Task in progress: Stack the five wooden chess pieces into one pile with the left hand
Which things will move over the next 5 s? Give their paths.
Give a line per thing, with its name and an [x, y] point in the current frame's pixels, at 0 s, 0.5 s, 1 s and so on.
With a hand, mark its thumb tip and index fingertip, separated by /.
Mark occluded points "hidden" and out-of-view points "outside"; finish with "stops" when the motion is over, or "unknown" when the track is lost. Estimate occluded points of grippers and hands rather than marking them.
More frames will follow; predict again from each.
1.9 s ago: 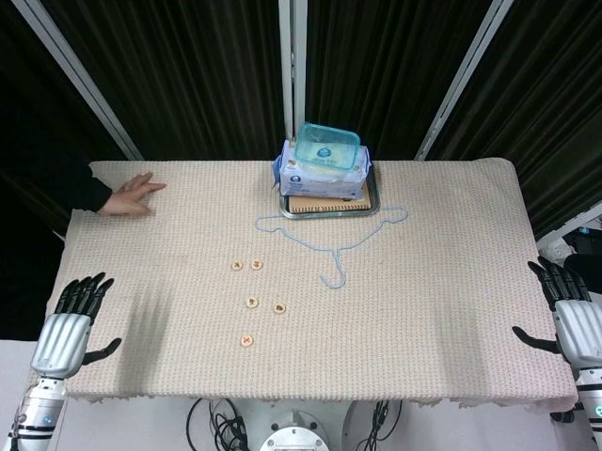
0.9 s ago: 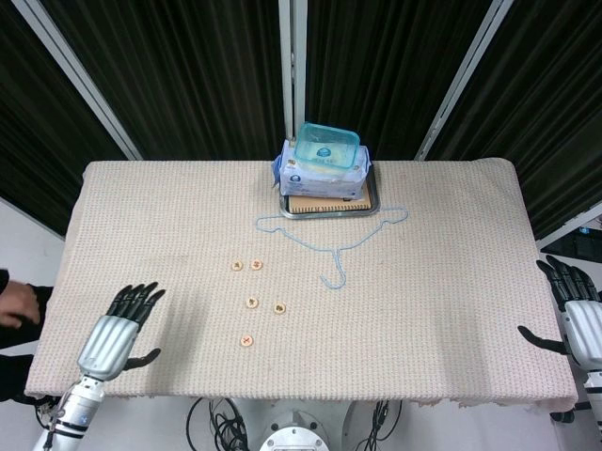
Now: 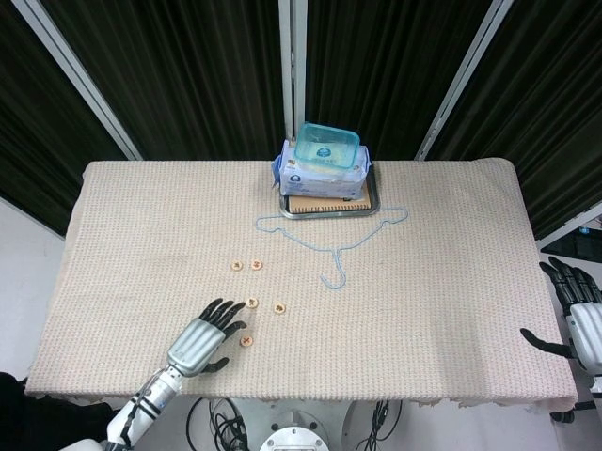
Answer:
wooden chess piece with red cross-like mark: [246, 341] [246, 341] [246, 341] [246, 341] [246, 341] [245, 341] [243, 336] [244, 320] [247, 307] [249, 303] [251, 302]
left robot hand: [228, 360]/[245, 326] [236, 350]/[248, 327] [240, 350]/[248, 333] [242, 348]/[248, 335] [243, 348]/[249, 335] [244, 347]/[249, 334] [242, 343]/[247, 329] [242, 327]/[248, 312] [245, 314]/[249, 300] [247, 309]/[252, 296] [249, 309]/[254, 295]

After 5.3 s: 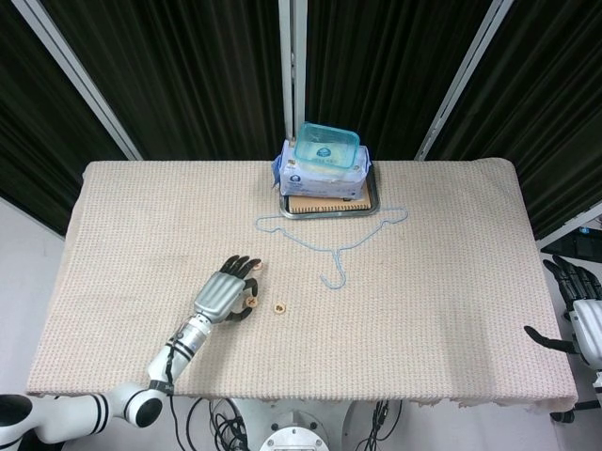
wooden chess piece with dark character: hidden hidden [237, 266] [237, 266] [237, 266] [236, 266] [235, 266] [237, 269] [245, 281] [253, 303] [249, 302]
left robot hand: [250, 309]/[255, 295] [248, 307]/[255, 290] [238, 289]/[244, 269] [236, 272]/[242, 252] [236, 273]/[241, 255] [237, 273]/[240, 258] [236, 273]/[239, 260] [238, 275]/[240, 263] [245, 288]/[249, 275] [252, 311]/[257, 297] [248, 308]/[253, 295]
human hand: outside outside outside outside [2, 273]/[11, 273] [3, 244]/[13, 243] [7, 236]/[15, 239] [11, 256]/[16, 267] outside outside outside

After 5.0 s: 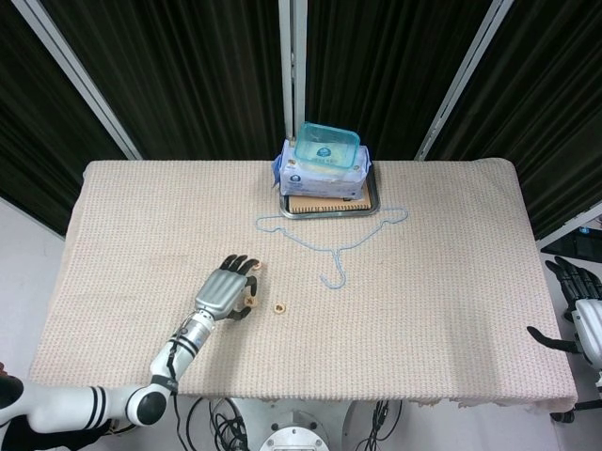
left robot hand: [248, 308]/[253, 295] [250, 307]/[254, 293] [251, 306]/[256, 290] [250, 290]/[256, 271] [252, 271]/[257, 250] [258, 275]/[263, 255] [256, 274]/[261, 257] stops

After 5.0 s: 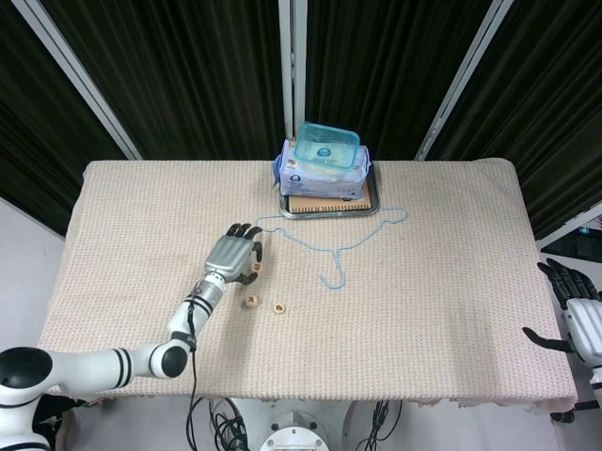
wooden chess piece with red character: [257, 268] [251, 291] [245, 301] [247, 299] [250, 299] [252, 298] [250, 298] [249, 299] [249, 299] hidden hidden
left robot hand: [256, 274]/[259, 261] [249, 298]/[254, 284] [243, 309]/[247, 295] [245, 306]/[249, 293] [248, 306]/[252, 292] [250, 305]/[254, 291] [248, 306]/[253, 292] [250, 308]/[257, 288] [255, 311]/[266, 284] [266, 316]/[276, 291] [273, 318]/[283, 296]
right robot hand: [524, 329]/[538, 263] [520, 331]/[534, 265] [521, 330]/[534, 266] [521, 330]/[535, 265] [522, 330]/[536, 264] [523, 330]/[537, 264] [523, 330]/[537, 264] [523, 329]/[537, 264] [525, 329]/[539, 264] [531, 329]/[549, 263] [536, 327]/[557, 261]
human hand: outside outside outside [21, 228]/[18, 239] [25, 251]/[21, 259] outside outside outside outside outside outside

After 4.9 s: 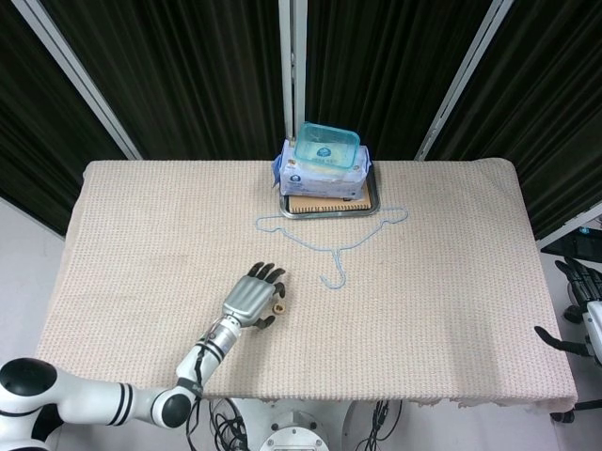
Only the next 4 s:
wooden chess piece with bold black character: [279, 308] [279, 308] [279, 308] [276, 308] [263, 302] [253, 299] stops
left robot hand: [273, 318]/[282, 296] [276, 318]/[284, 298] [275, 316]/[282, 301] [273, 315]/[277, 301] [261, 308]/[264, 294] [251, 306]/[254, 292] [248, 306]/[252, 291] [214, 307]/[216, 276] [159, 307]/[156, 252]
right robot hand: [535, 327]/[556, 261] [538, 328]/[561, 261] [539, 328]/[561, 261] [536, 327]/[557, 262] [531, 329]/[551, 263] [530, 329]/[547, 263] [530, 329]/[546, 264] [526, 329]/[541, 264] [521, 328]/[533, 263]

